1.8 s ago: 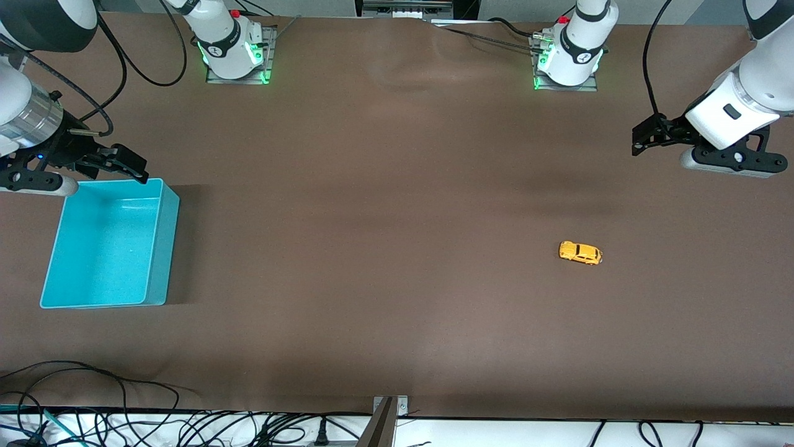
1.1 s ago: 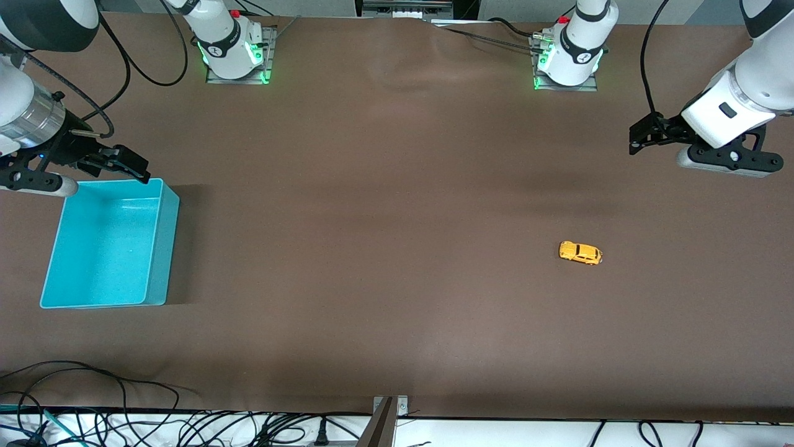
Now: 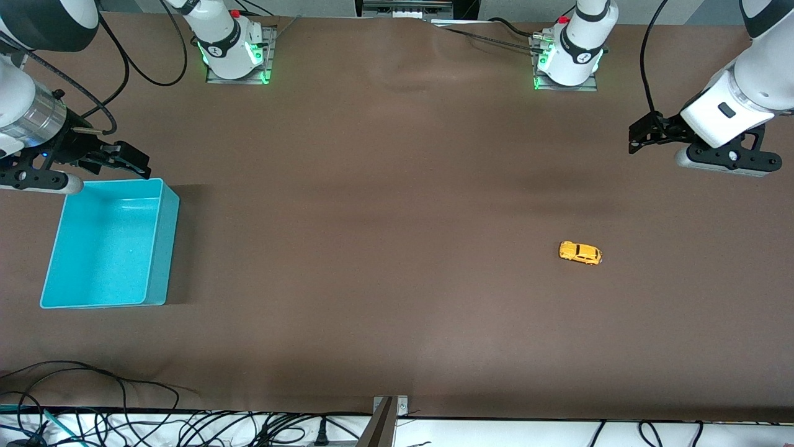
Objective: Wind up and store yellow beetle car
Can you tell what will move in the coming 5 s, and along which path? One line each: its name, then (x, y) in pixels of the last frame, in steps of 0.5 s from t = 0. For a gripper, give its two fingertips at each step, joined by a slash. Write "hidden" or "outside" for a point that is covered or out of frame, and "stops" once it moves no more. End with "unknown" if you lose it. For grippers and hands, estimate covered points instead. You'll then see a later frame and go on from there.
robot's left gripper: (633, 148)/(681, 155) (633, 148)/(681, 155) (633, 148)/(681, 155) (634, 147)/(682, 154) (631, 147)/(679, 153) (628, 146)/(675, 157) (629, 152)/(670, 178) (622, 172)/(650, 208) (606, 210)/(620, 247) (596, 228)/(603, 263) (588, 233)/(591, 266)

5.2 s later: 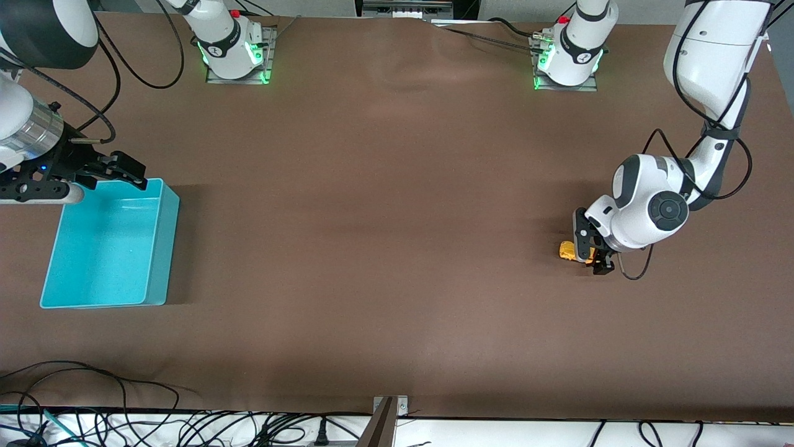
yellow toy beetle car: (581, 252) (578, 251) (576, 249) (590, 246) (622, 242) (650, 238) (656, 236) (645, 235) (557, 236) (401, 240) (243, 249)
robot's left gripper: (589, 234)/(591, 265) (579, 241)/(580, 256) (579, 241)/(580, 256) (585, 240)/(586, 256) (632, 238)/(633, 253) (657, 232)/(658, 247) (663, 231)/(664, 245) (667, 222)/(669, 244) (671, 213)/(672, 247) (670, 201)/(673, 238) (666, 197)/(670, 234)

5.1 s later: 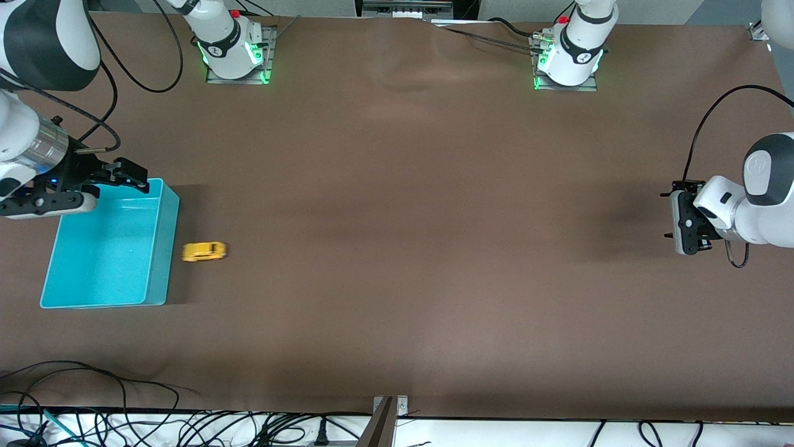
yellow toy beetle car: (205, 251) (197, 254) (200, 255) (200, 255) (200, 255) (200, 255) (200, 255) (200, 255) (200, 261) (188, 258) (150, 254)
robot's left gripper: (666, 196)/(670, 233) (657, 182)/(669, 220) (655, 161)/(686, 195) (656, 158)/(699, 182) (653, 135)/(703, 144) (654, 135)/(703, 143) (653, 136)/(702, 143) (650, 133)/(699, 138) (656, 134)/(706, 135) (652, 133)/(702, 135) (647, 132)/(698, 135)
robot's right gripper: (100, 194)/(145, 189) (116, 209)/(156, 188) (136, 238)/(167, 208) (157, 254)/(182, 223) (172, 254)/(194, 224) (190, 261)/(209, 232) (193, 266)/(210, 237) (196, 265)/(208, 242) (199, 268)/(207, 254) (185, 265)/(192, 248) (128, 260)/(132, 242)

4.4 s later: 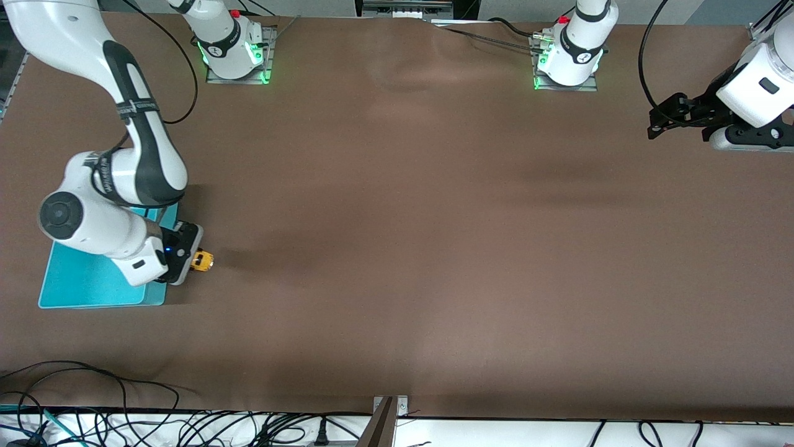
yellow toy beetle car: (192, 258) (154, 254) (120, 251) (126, 248) (131, 247) stops
robot's right gripper: (190, 266)/(196, 250) (133, 260)/(138, 243) (120, 259)/(122, 242) (126, 256)/(128, 240) (132, 256)/(134, 240) (137, 256)/(138, 241) (133, 264)/(134, 233) (117, 263)/(124, 229) (94, 250)/(112, 216) (87, 232)/(118, 204) (96, 216)/(135, 198)

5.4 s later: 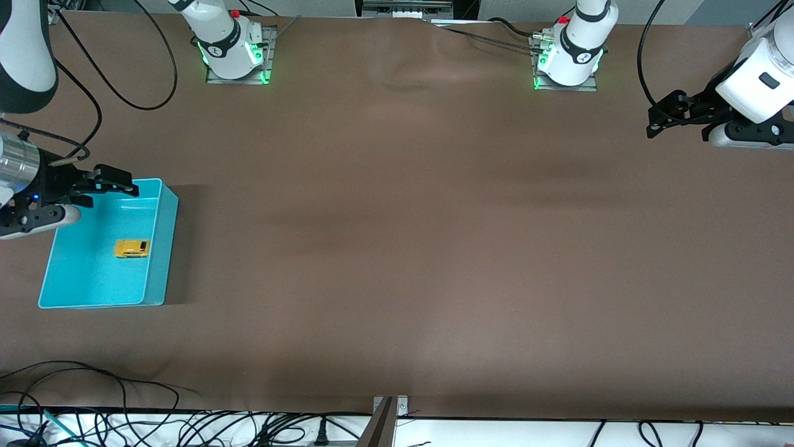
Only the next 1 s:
robot's right gripper: (94, 203)/(136, 192) (82, 183)/(128, 178) (88, 172)/(136, 170)

